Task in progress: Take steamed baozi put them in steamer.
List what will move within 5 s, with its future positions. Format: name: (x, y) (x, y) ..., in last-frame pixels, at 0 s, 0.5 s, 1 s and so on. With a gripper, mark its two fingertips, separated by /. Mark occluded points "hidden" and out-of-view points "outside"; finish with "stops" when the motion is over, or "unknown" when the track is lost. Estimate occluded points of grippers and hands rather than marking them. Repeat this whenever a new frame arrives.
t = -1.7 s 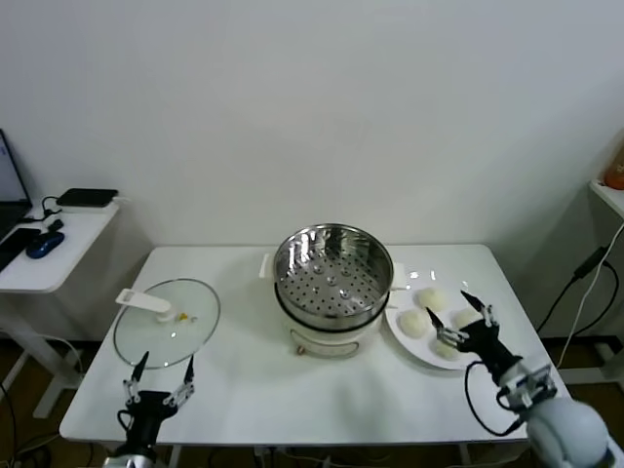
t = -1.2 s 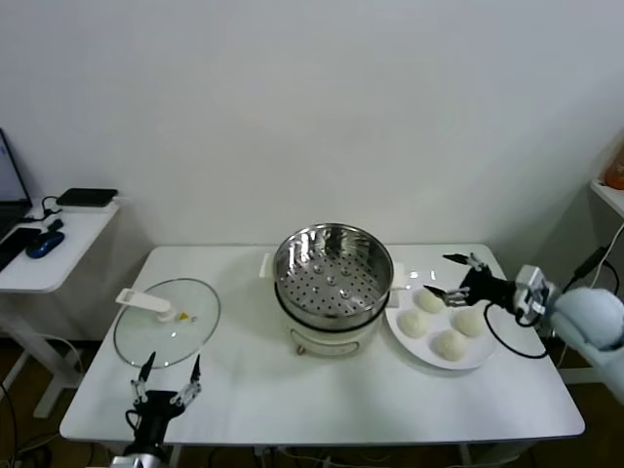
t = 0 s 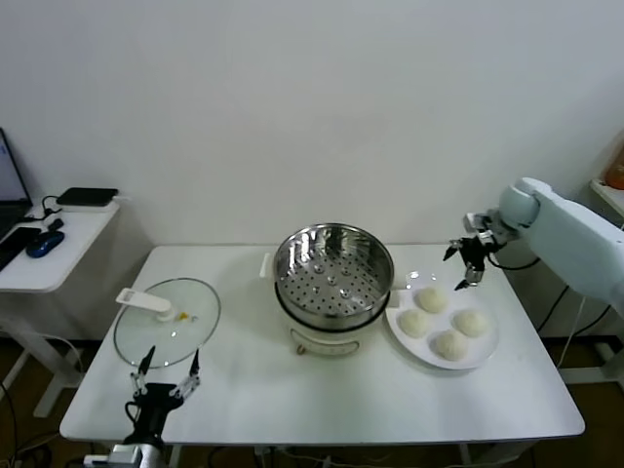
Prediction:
white baozi: (432, 299) (432, 299) (432, 299) (432, 299) (432, 299) (437, 291) (434, 258) (406, 224) (361, 230) (341, 246) (337, 253)
robot's right gripper: (446, 263)/(456, 292) (441, 277)/(451, 306) (434, 280)/(443, 308) (430, 284)/(437, 312) (430, 288)/(435, 309) (434, 279)/(442, 300) (434, 241)/(451, 262) (386, 204)/(409, 222) (339, 225)/(366, 236) (327, 239)/(354, 247) (324, 246)/(351, 254)

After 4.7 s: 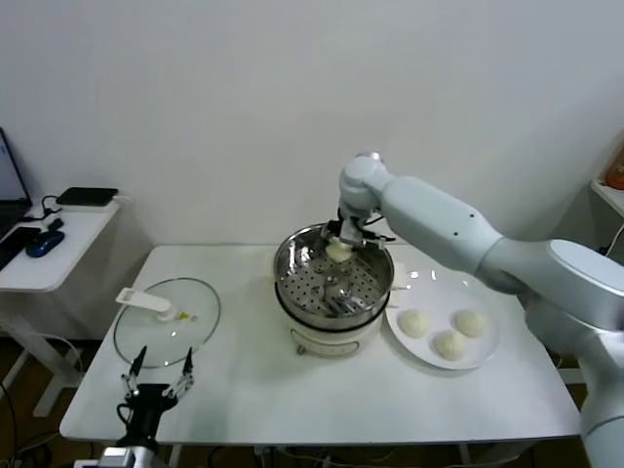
robot's right gripper: (326, 243)/(352, 251) (323, 247)/(350, 255) (322, 244)/(354, 254) (354, 217)/(387, 234) (419, 234)/(437, 266) (440, 276)/(449, 308) (423, 299)/(431, 330) (418, 303)/(424, 333) (414, 307)/(419, 336) stops

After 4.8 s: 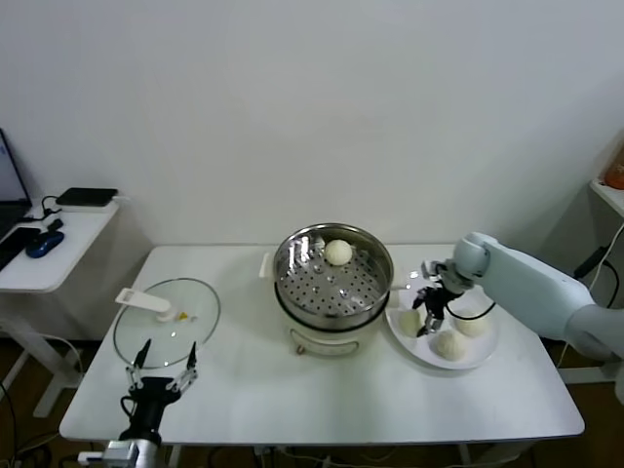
white baozi: (413, 323) (413, 320) (428, 296) (391, 280) (355, 264) (324, 253) (314, 263) (306, 272) stops
robot's right gripper: (414, 309)/(418, 334) (416, 307)/(420, 330) (433, 281)/(437, 306) (420, 245)/(426, 272) (361, 234)/(367, 260) (321, 240)/(326, 264) (309, 254)/(313, 277) (306, 259)/(309, 282) (306, 254)/(311, 283) (331, 238)/(338, 267) (407, 244)/(420, 276)

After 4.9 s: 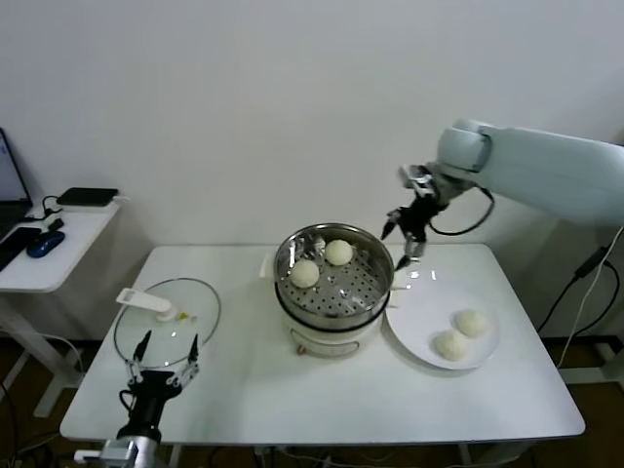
white baozi: (449, 344) (449, 344) (449, 344) (449, 344) (449, 344) (449, 344) (451, 340) (457, 298) (420, 243) (378, 258) (350, 274)
robot's right gripper: (391, 238)/(403, 271) (456, 278)/(471, 313) (467, 310)/(482, 344) (452, 322)/(466, 354) (446, 325)/(459, 357) (443, 329)/(454, 357) (445, 326)/(456, 352) (446, 285)/(466, 310) (404, 235)/(435, 249) (357, 247)/(389, 253) (324, 277)/(354, 279)

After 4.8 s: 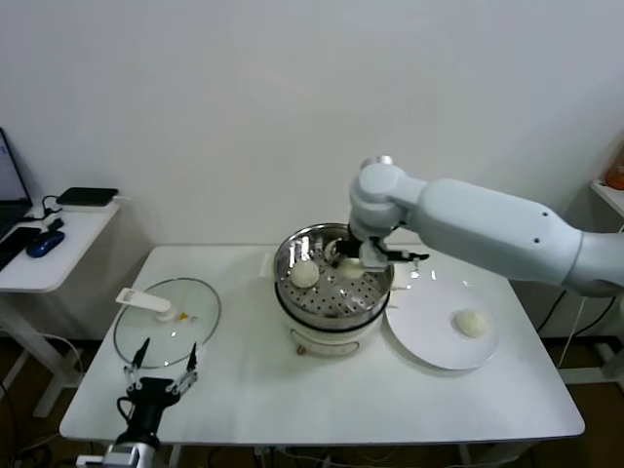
white baozi: (352, 267) (347, 284) (342, 300) stops
robot's left gripper: (149, 333)/(195, 337) (150, 336)/(195, 341) (154, 336)/(199, 341) (154, 337)/(199, 341) (155, 336)/(200, 341) (158, 333)/(203, 338) (161, 327)/(206, 333) (167, 324)/(211, 331) (164, 328)/(209, 335) stops
robot's right gripper: (335, 264)/(365, 267) (321, 290)/(351, 291) (327, 297)/(357, 297) (328, 300)/(358, 300) (325, 299)/(362, 299) (332, 281)/(371, 283) (383, 234)/(417, 256) (455, 242)/(470, 276) (481, 282)/(487, 314) (480, 300)/(485, 331) (472, 304)/(477, 334)

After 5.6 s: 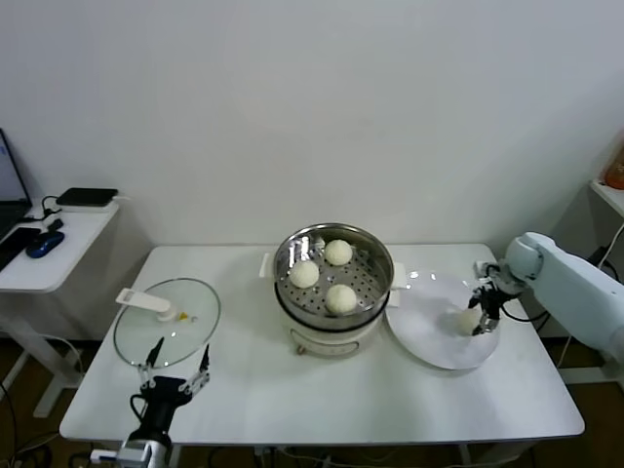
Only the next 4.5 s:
white baozi: (471, 322) (470, 300) (441, 248) (402, 243) (362, 251) (363, 268) (365, 274) stops
robot's right gripper: (471, 308)/(475, 334) (472, 294)/(475, 320) (444, 237)/(449, 264) (389, 208)/(394, 235) (361, 235)/(367, 261) (361, 255)/(367, 280) (364, 259)/(371, 285) (363, 257)/(370, 286) (364, 249)/(371, 278) (371, 221)/(376, 252)

